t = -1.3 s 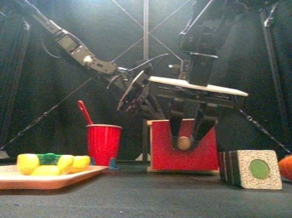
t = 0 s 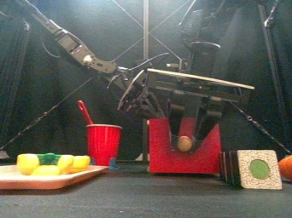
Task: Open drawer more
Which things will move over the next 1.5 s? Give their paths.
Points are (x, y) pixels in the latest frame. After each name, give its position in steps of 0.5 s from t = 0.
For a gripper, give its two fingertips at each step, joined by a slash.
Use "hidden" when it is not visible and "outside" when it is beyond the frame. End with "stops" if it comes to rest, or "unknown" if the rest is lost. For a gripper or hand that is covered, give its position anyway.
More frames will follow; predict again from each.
robot's right gripper: (172, 140)/(197, 146) (172, 139)/(196, 145) (167, 136)/(208, 145) (157, 115)/(200, 129)

